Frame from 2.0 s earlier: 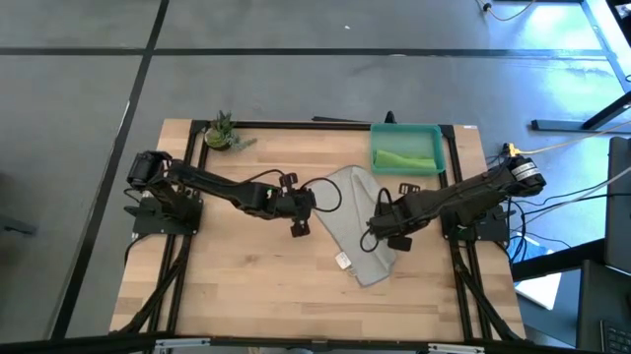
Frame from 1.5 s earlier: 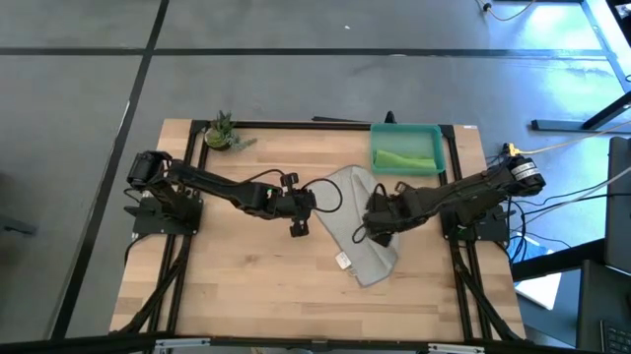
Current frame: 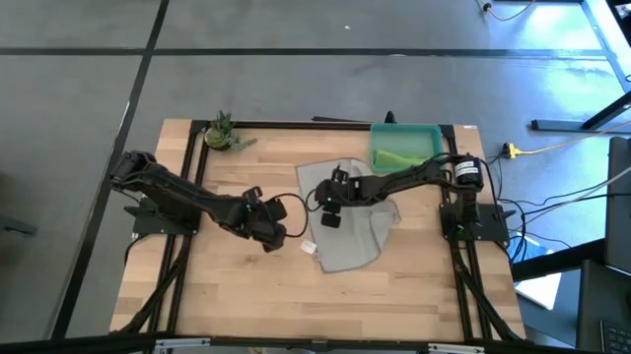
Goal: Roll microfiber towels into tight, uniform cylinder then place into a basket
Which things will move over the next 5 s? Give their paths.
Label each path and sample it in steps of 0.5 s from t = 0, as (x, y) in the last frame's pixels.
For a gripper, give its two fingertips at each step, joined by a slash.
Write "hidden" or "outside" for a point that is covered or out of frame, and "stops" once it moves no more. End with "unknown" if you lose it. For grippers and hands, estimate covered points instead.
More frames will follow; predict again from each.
robot's left gripper: (275, 213)/(277, 218) (278, 215)/(280, 219) (293, 219)/(295, 224) (293, 222)/(295, 226) (294, 221)/(295, 226) (294, 221)/(295, 226) (310, 237)/(310, 242) (319, 258)/(318, 262) (320, 261)/(319, 267) (324, 265)/(322, 271) (326, 269)/(324, 275)
robot's right gripper: (322, 202)/(324, 195) (334, 193)/(335, 186) (364, 213)/(367, 205) (366, 215)/(370, 209) (366, 218)/(368, 210) (367, 207)/(368, 207) (372, 209)/(372, 209) (377, 207)/(377, 207) stops

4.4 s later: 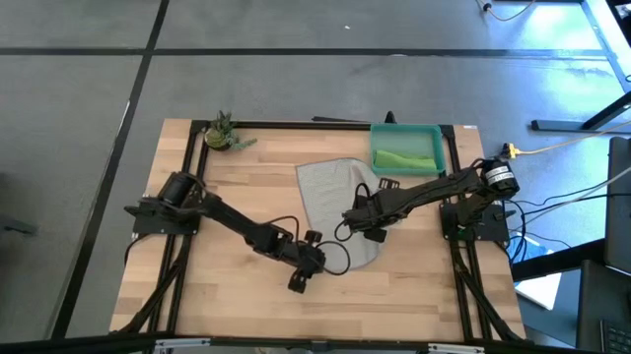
gray microfiber towel: (346, 213) (346, 213) (345, 212) (342, 208) (335, 193) (322, 168) (318, 141) (317, 123) (317, 140) (315, 167) (312, 189)
robot's left gripper: (324, 266)/(322, 272) (325, 268)/(323, 274) (327, 268)/(324, 274) (324, 265)/(324, 266) (312, 219)/(312, 219) (284, 151)/(284, 151) (263, 96)/(263, 96) (273, 74)/(273, 74) (271, 111)/(271, 111) (266, 163)/(266, 163) (260, 218)/(260, 218)
robot's right gripper: (380, 207)/(380, 207) (380, 207)/(380, 207) (380, 207)/(380, 207) (380, 203)/(380, 203) (377, 181)/(377, 181) (372, 132)/(372, 132) (374, 90)/(374, 90) (372, 73)/(372, 73) (372, 109)/(372, 109) (374, 162)/(374, 162) (367, 216)/(368, 216)

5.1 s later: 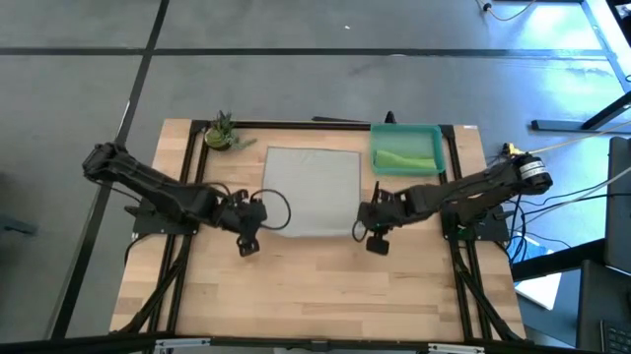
gray microfiber towel: (312, 193) (312, 192) (312, 183) (312, 177) (312, 175) (312, 175) (311, 176) (309, 183) (303, 196) stops
robot's left gripper: (262, 225)/(262, 225) (263, 213)/(263, 213) (260, 180)/(260, 180) (268, 158)/(268, 158) (272, 153)/(272, 153) (271, 150)/(274, 153) (284, 174)/(286, 178) (277, 196)/(279, 200) (282, 224)/(283, 228) (266, 196)/(268, 200) (260, 204)/(262, 208)
robot's right gripper: (366, 225)/(366, 225) (359, 213)/(359, 213) (357, 172)/(357, 171) (358, 155)/(359, 155) (361, 149)/(361, 149) (356, 153)/(360, 148) (345, 186)/(348, 179) (348, 197)/(351, 190) (345, 190)/(349, 182) (331, 198)/(333, 190) (331, 197)/(333, 189)

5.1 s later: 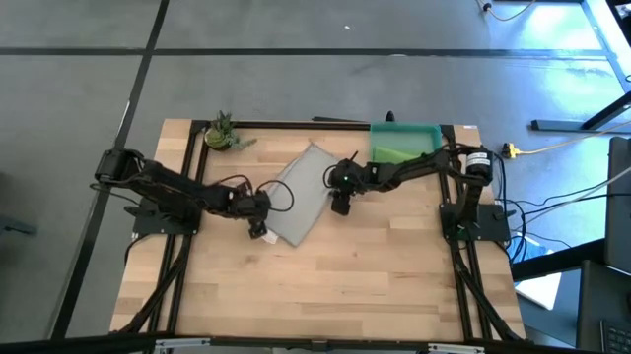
robot's left gripper: (262, 209)/(264, 213) (274, 216)/(275, 221) (269, 208)/(270, 213) (276, 219)/(277, 224) (275, 212)/(276, 217) (276, 211)/(277, 216) (276, 214)/(277, 219) (274, 228)/(273, 233) (271, 233)/(270, 238) stops
robot's right gripper: (331, 194)/(334, 186) (336, 178)/(339, 170) (323, 209)/(323, 200) (325, 200)/(326, 192) (335, 227)/(332, 218) (331, 233)/(327, 224) (329, 231)/(328, 229) stops

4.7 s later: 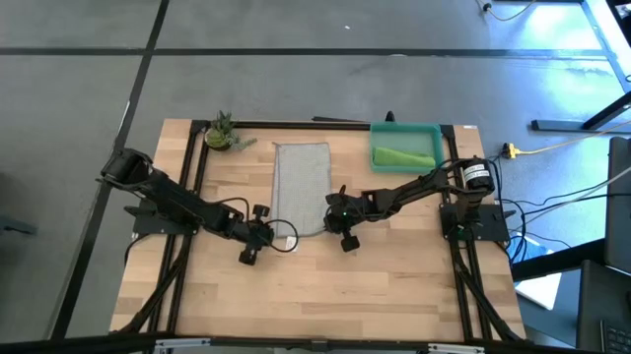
gray microfiber towel: (302, 191) (302, 187) (302, 184) (303, 177) (304, 168) (306, 165) (306, 163) (306, 163) (306, 165) (307, 174) (307, 196)
robot's left gripper: (271, 235)/(269, 240) (271, 232)/(271, 232) (273, 222)/(273, 222) (274, 194)/(274, 194) (277, 168)/(277, 168) (279, 162)/(279, 162) (278, 161)/(278, 161) (280, 157)/(281, 160) (293, 183)/(294, 187) (294, 201)/(295, 205) (294, 224)/(294, 227)
robot's right gripper: (326, 228)/(325, 228) (326, 226)/(325, 225) (325, 222)/(325, 222) (323, 193)/(323, 192) (330, 167)/(330, 166) (330, 159)/(330, 159) (330, 155)/(331, 152) (330, 154)/(332, 146) (331, 181)/(331, 173) (333, 194)/(333, 185) (337, 223)/(335, 215)

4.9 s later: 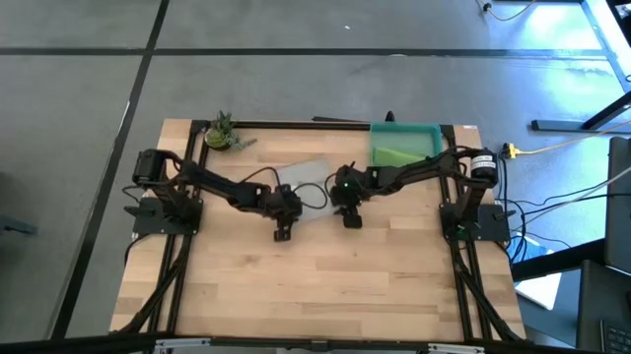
gray microfiber towel: (307, 191) (307, 216) (306, 222) (306, 222) (306, 222) (306, 222) (306, 222) (304, 221) stops
robot's left gripper: (294, 218)/(294, 222) (290, 244)/(289, 248) (285, 245)/(284, 249) (279, 246)/(279, 251) (278, 246)/(278, 253) (277, 249)/(277, 255) (277, 249)/(277, 255) (277, 249)/(277, 255) (277, 249)/(277, 255) (280, 244)/(279, 250) (280, 243)/(278, 249)
robot's right gripper: (336, 215)/(335, 207) (340, 245)/(338, 237) (338, 251)/(335, 243) (336, 252)/(333, 243) (335, 254)/(331, 245) (332, 253)/(328, 245) (332, 253)/(329, 245) (330, 248)/(329, 247) (325, 241)/(325, 241) stops

